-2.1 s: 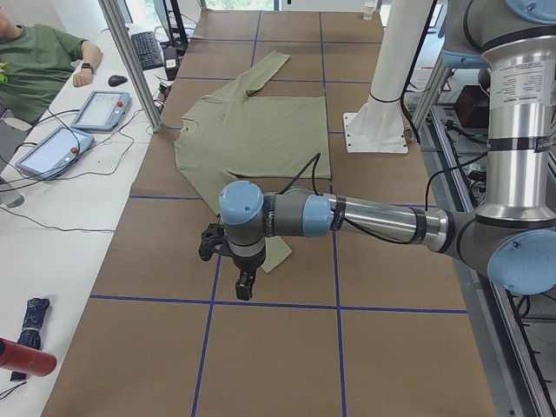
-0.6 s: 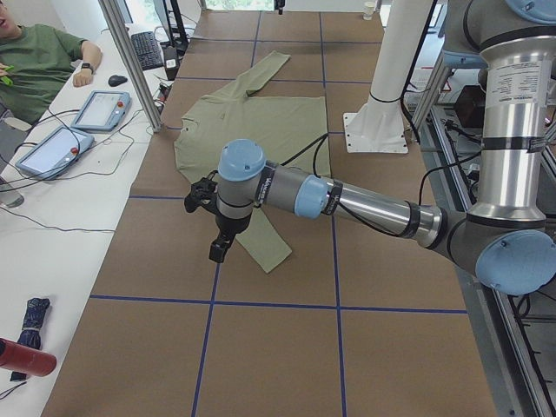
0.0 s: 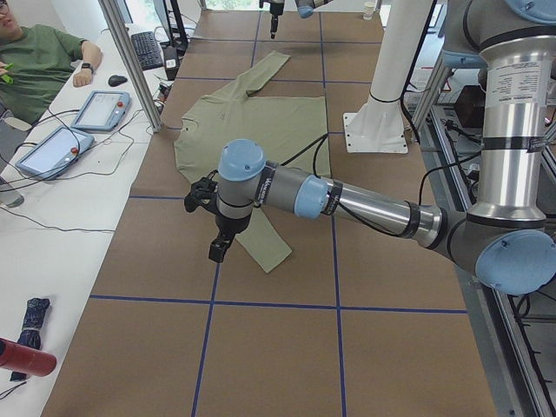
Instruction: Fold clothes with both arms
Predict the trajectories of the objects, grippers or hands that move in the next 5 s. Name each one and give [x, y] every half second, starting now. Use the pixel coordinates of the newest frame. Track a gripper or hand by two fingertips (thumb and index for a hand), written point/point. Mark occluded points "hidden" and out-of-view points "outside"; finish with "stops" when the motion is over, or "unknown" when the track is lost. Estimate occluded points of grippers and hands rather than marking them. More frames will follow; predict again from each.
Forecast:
hand on the left: [10, 65]/[9, 72] [12, 68]/[11, 75] [15, 71]/[14, 77] stops
robot's right gripper: [272, 38]/[271, 32] [272, 49]/[272, 44] [275, 52]/[275, 47] [275, 54]/[275, 49] [274, 53]/[274, 52] [271, 49]/[271, 49] [257, 42]/[257, 42] [237, 53]/[237, 52] [213, 85]/[213, 85] [221, 116]/[221, 116] [220, 128]/[221, 127]

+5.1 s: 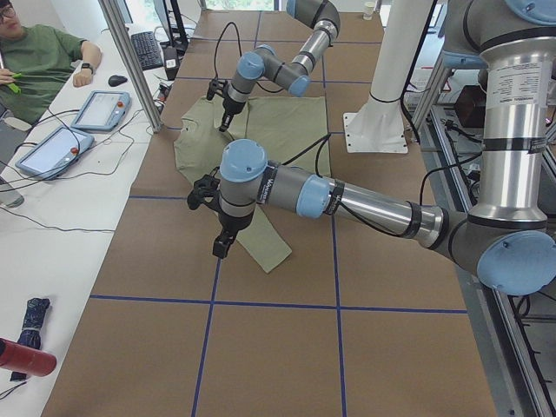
robot's left gripper: [223, 254]/[239, 228] [219, 250]/[236, 224] [200, 232]/[218, 208] [232, 221]/[250, 202] [261, 236]/[278, 218] [275, 247]/[291, 230] [280, 255]/[295, 238] [282, 254]/[295, 240] [279, 256]/[291, 243] [279, 256]/[289, 245] [280, 258]/[290, 247]
robot's right gripper: [220, 130]/[221, 128] [218, 134]/[221, 124] [211, 117]/[217, 104] [208, 83]/[211, 71] [216, 60]/[216, 50] [220, 56]/[219, 46] stops

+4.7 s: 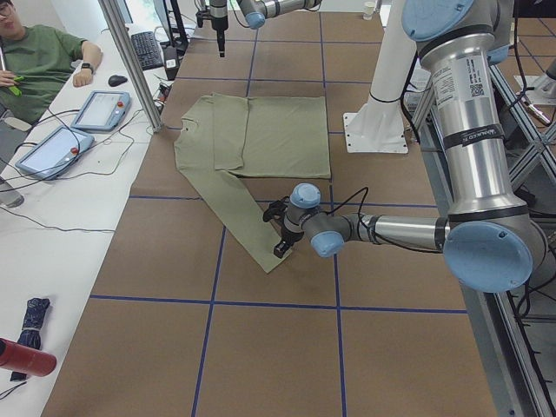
robot's left gripper: [279, 256]/[289, 245] [280, 258]/[289, 249] [283, 252]/[284, 250] [270, 229]/[271, 229] [230, 182]/[231, 182] [208, 127]/[208, 126] [220, 97]/[220, 96] [239, 93]/[239, 93] [241, 97]/[244, 92] [232, 108]/[241, 94] [196, 139]/[211, 126]
robot's right gripper: [222, 56]/[221, 46] [222, 56]/[221, 46] [222, 56]/[221, 46] [223, 55]/[222, 45] [223, 45]/[221, 35] [223, 43]/[221, 33] [223, 42]/[221, 32] [223, 42]/[221, 32] [223, 44]/[221, 33] [223, 51]/[221, 41] [221, 69]/[221, 58]

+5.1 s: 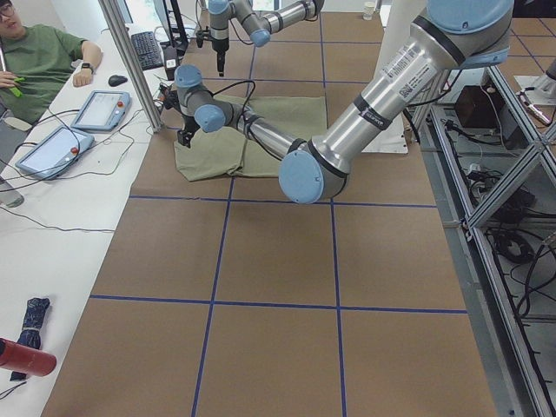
hand on the left: [17, 76]/[17, 83] [17, 76]/[17, 83] [17, 76]/[17, 83] [17, 76]/[17, 83] [17, 76]/[17, 83] [17, 76]/[17, 83] [14, 75]/[13, 82] [10, 73]/[8, 80] [5, 65]/[4, 72] [6, 65]/[5, 71] [10, 68]/[8, 74]
hand on the right: [74, 79]/[76, 85] [74, 79]/[76, 85] [74, 79]/[76, 85] [74, 79]/[76, 85] [74, 79]/[76, 85] [74, 79]/[76, 85] [63, 46]/[62, 46] [52, 7]/[48, 2] [55, 4]/[54, 0] [54, 3]/[51, 0] [50, 4]/[46, 1]
robot's left gripper: [191, 145]/[206, 131] [180, 165]/[197, 149] [180, 168]/[197, 153] [180, 168]/[197, 153] [180, 168]/[197, 153] [180, 167]/[197, 152] [179, 167]/[197, 151] [180, 163]/[197, 147] [180, 161]/[198, 145] [181, 161]/[198, 146] [190, 156]/[205, 139]
robot's right gripper: [221, 74]/[222, 63] [228, 105]/[229, 91] [237, 120]/[237, 106] [235, 127]/[235, 114] [238, 129]/[238, 118] [239, 129]/[238, 120] [238, 125]/[238, 123] [233, 111]/[232, 111] [231, 99]/[230, 99] [229, 98]/[228, 94] [230, 96]/[226, 83]

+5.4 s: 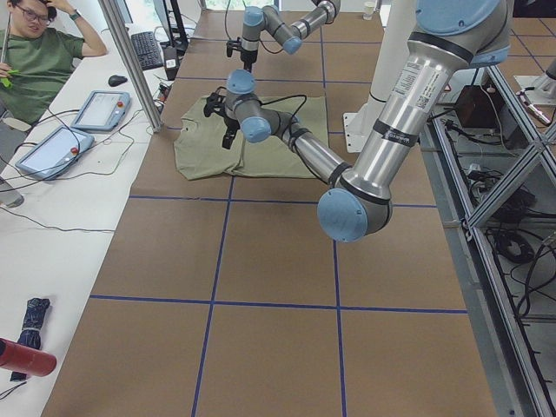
hand on the right: [48, 5]/[42, 1] [52, 7]/[48, 2] [53, 9]/[49, 4] [54, 10]/[50, 5] [52, 12]/[46, 6] [45, 15]/[37, 6] [52, 13]/[45, 5] [59, 10]/[54, 4] [58, 10]/[53, 4] [52, 11]/[47, 5] [46, 14]/[38, 6]
robot's left gripper: [227, 148]/[236, 130] [278, 147]/[280, 127] [309, 162]/[306, 142] [320, 175]/[315, 156] [325, 179]/[320, 161] [325, 179]/[321, 163] [326, 177]/[323, 166] [326, 172]/[325, 169] [328, 161]/[328, 159] [328, 153]/[327, 152] [328, 151]/[328, 150]
robot's right gripper: [245, 87]/[245, 76] [278, 75]/[282, 69] [291, 78]/[297, 75] [292, 78]/[298, 75] [292, 78]/[298, 75] [292, 78]/[298, 75] [292, 77]/[298, 75] [293, 77]/[299, 74] [300, 77]/[308, 73] [310, 83]/[320, 79] [317, 91]/[325, 88]

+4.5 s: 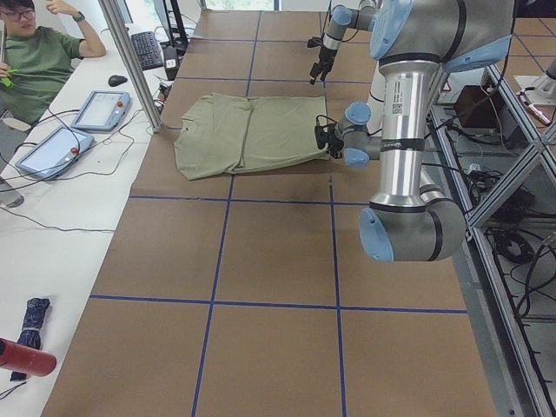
hand on the right: [51, 11]/[46, 5] [46, 14]/[38, 6] [43, 15]/[32, 6] [44, 14]/[33, 4] [44, 15]/[33, 5] [42, 19]/[34, 9] [41, 21]/[34, 12] [41, 22]/[34, 13] [42, 21]/[35, 12] [45, 18]/[39, 9] [55, 10]/[49, 3]
robot's left gripper: [328, 153]/[327, 152] [328, 151]/[328, 150] [328, 151]/[328, 150] [328, 151]/[328, 150] [328, 151]/[328, 150] [328, 150]/[328, 149] [328, 150]/[328, 149] [334, 137]/[334, 136] [338, 108]/[338, 107] [290, 118]/[290, 117] [239, 129]/[239, 128]
robot's right gripper: [311, 83]/[320, 80] [317, 92]/[325, 89] [318, 95]/[325, 92] [318, 96]/[325, 93] [318, 98]/[325, 94] [319, 99]/[324, 96] [321, 98]/[321, 98] [321, 86]/[322, 86] [326, 56]/[326, 56] [302, 61]/[302, 61] [263, 66]/[264, 65]

